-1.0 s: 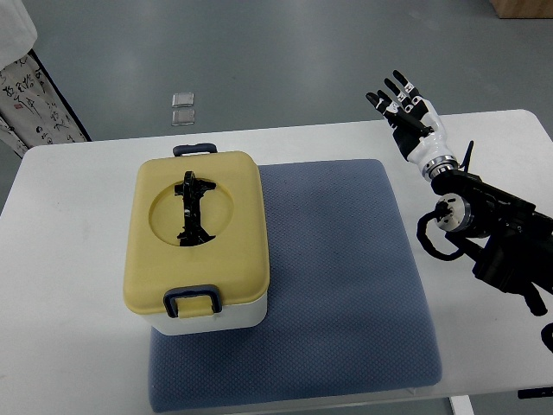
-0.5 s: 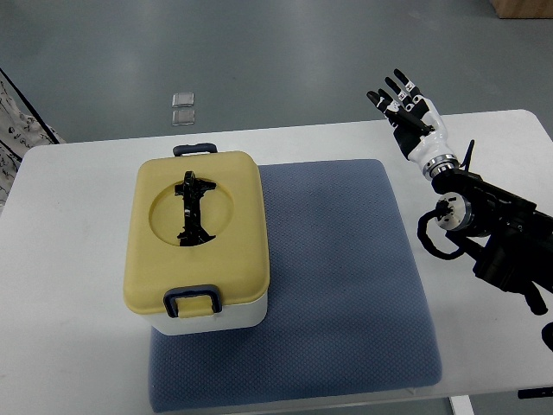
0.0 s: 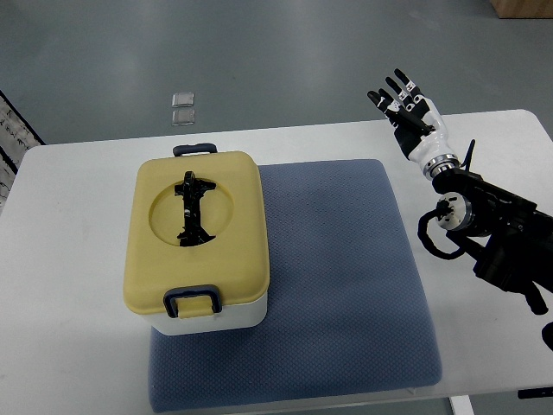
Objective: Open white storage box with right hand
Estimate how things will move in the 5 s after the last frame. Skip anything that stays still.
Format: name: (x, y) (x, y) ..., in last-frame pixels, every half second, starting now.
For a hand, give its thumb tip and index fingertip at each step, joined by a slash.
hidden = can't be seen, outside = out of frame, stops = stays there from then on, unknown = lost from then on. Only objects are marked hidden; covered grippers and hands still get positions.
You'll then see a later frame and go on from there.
yellow box lid: (197, 232) (197, 232) (197, 232) (197, 232) (197, 232) (197, 232) (197, 232) (196, 231) (195, 223) (234, 181) (299, 115)
white and black robot hand: (388, 112)/(370, 94) (361, 75)/(362, 55) (334, 39)/(353, 16) (300, 65)/(304, 44) (261, 133)/(228, 117) (222, 201)/(152, 190) (206, 213)/(158, 217) (204, 207)/(176, 216) (195, 197)/(169, 208) (237, 153)/(211, 159) (313, 85)/(286, 84)

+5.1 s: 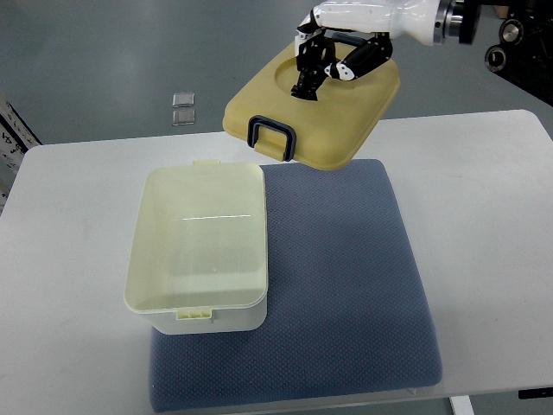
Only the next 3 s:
yellow box lid: (313, 101) (324, 138) (335, 174) (346, 211) stops
white and black robot hand: (328, 71)/(302, 68) (339, 112)/(312, 104) (350, 153)/(322, 140) (360, 194)/(332, 175) (381, 165)/(355, 147) (401, 135)/(379, 118) (417, 112)/(397, 94)

